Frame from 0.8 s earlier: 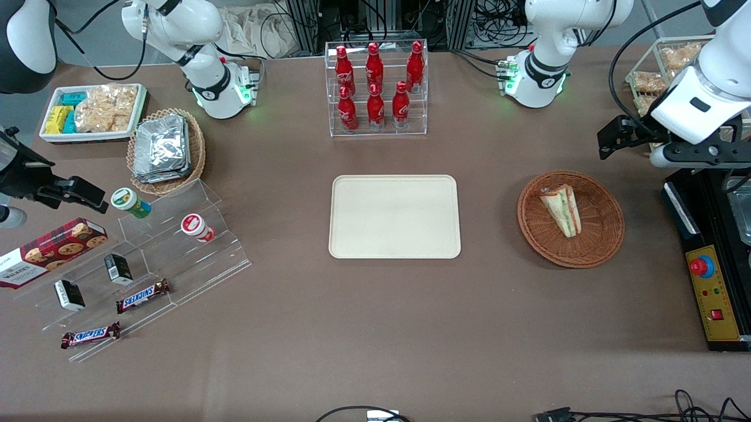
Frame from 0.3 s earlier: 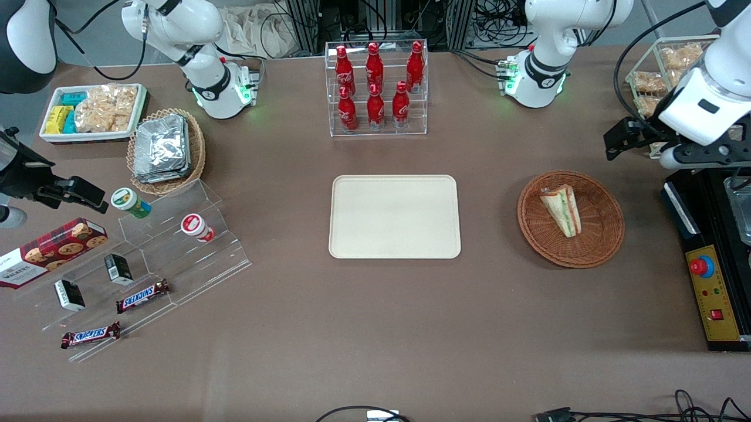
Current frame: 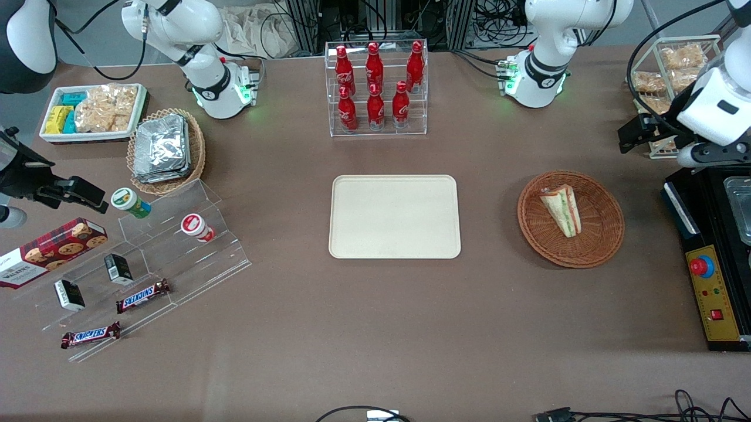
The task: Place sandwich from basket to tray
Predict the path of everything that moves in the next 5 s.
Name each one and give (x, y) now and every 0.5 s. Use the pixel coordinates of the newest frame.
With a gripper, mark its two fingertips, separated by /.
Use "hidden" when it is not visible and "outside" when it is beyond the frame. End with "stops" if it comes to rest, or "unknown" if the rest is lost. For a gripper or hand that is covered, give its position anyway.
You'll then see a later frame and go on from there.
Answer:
triangular sandwich: (562, 210) (562, 210) (562, 210) (562, 210) (563, 209) (575, 199) (587, 188) (596, 168) (555, 168) (473, 185) (445, 200)
gripper: (623, 149)/(673, 144) (593, 180)/(634, 172) (579, 193)/(610, 179) (557, 210)/(584, 196) (552, 210)/(578, 198) (559, 208)/(568, 203) (587, 181)/(593, 179) (624, 143)/(632, 142) (530, 149)/(538, 149) (452, 156)/(459, 155) (437, 197)/(442, 197)

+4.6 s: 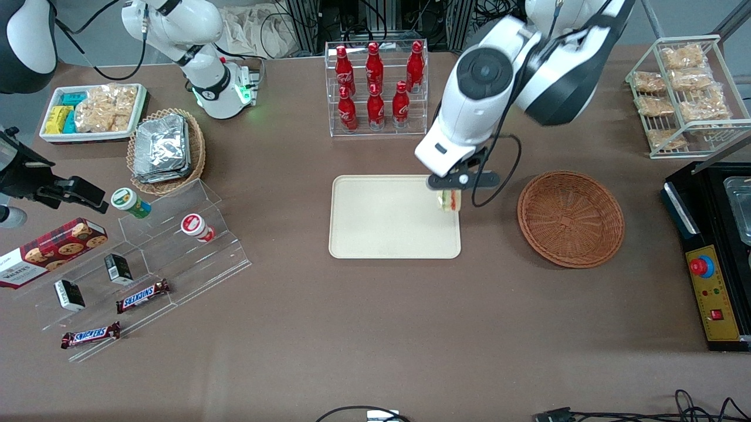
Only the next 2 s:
triangular sandwich: (448, 190) (444, 204) (440, 219) (438, 225) (438, 225)
gripper: (446, 170)/(452, 170) (437, 204)/(443, 204) (437, 211)/(442, 211) (430, 212)/(454, 213) (435, 205)/(469, 204)

